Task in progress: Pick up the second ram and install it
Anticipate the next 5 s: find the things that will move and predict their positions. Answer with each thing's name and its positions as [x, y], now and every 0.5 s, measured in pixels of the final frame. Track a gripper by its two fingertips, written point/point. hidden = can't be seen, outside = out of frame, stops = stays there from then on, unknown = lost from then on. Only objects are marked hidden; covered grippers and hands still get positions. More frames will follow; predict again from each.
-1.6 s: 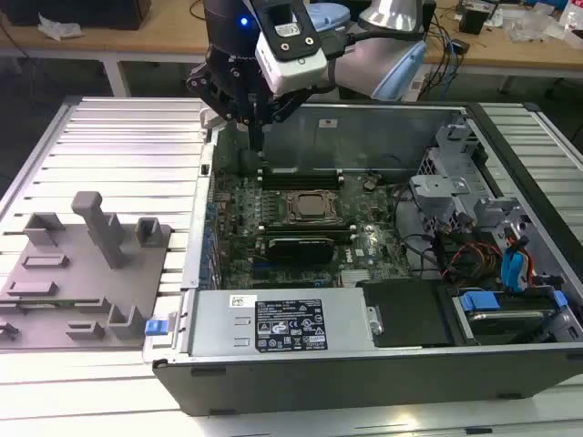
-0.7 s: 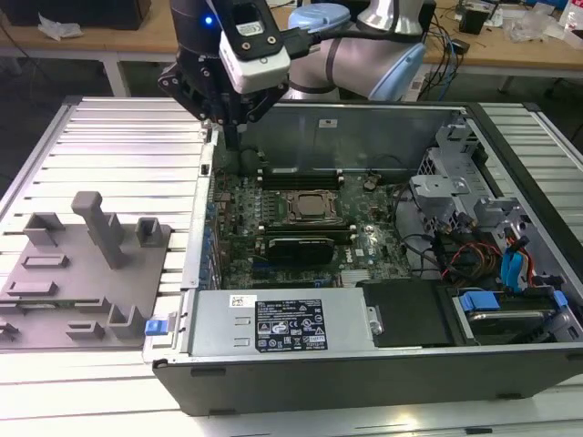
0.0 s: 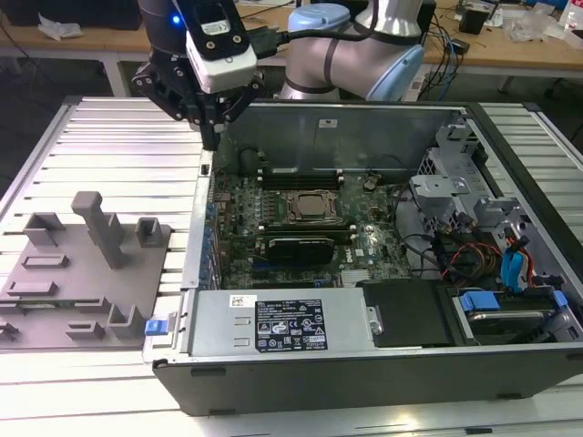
gripper: [217, 145]/[216, 145] [205, 145]/[205, 145] [199, 145]/[198, 145] [193, 145]/[193, 145] [189, 145]/[188, 145] [176, 145]/[175, 145] [168, 145]/[168, 145] [160, 145]/[160, 145] [152, 145]/[152, 145] [143, 145]/[143, 145] [135, 145]/[134, 145]

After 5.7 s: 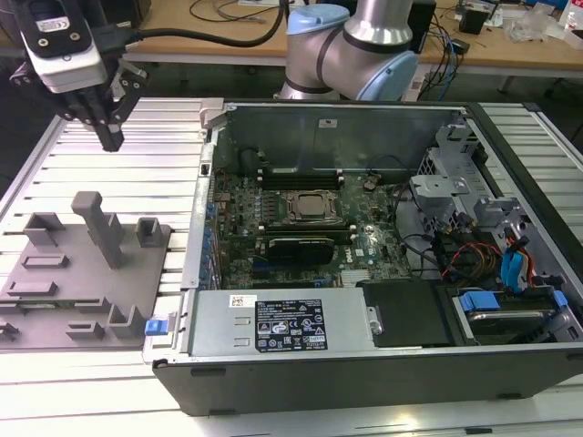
gripper: [114, 146]/[114, 146] [105, 146]/[104, 146] [94, 146]/[94, 146] [86, 146]/[85, 146] [76, 146]/[75, 146] [68, 146]/[67, 146] [61, 147]/[61, 147] [54, 147]/[54, 147] [48, 147]/[47, 147] [42, 147]/[41, 147] [32, 155]/[31, 155]

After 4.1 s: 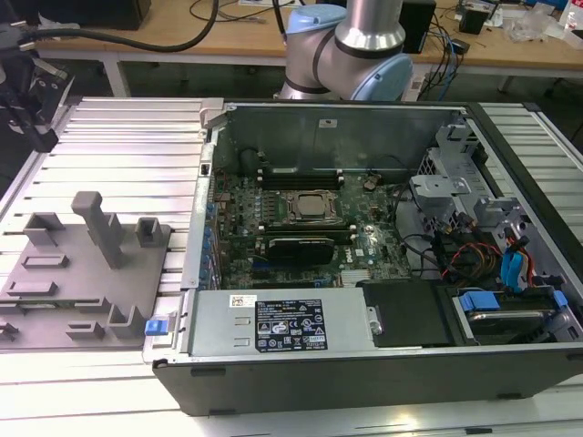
gripper: [47, 147]/[46, 147] [40, 148]/[40, 148] [27, 158]/[27, 158] [14, 170]/[14, 170] [7, 178]/[6, 178] stops

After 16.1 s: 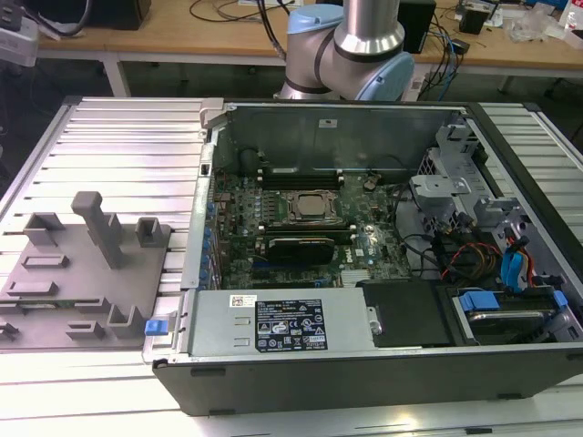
gripper: [1, 179]/outside [5, 185]/outside [8, 189]/outside [10, 192]/outside [11, 194]/[0, 207] [12, 195]/[1, 208] [13, 196]/[2, 210] [14, 198]/[4, 212] [17, 201]/[6, 215] [18, 203]/[7, 217] [19, 205]/[9, 219]

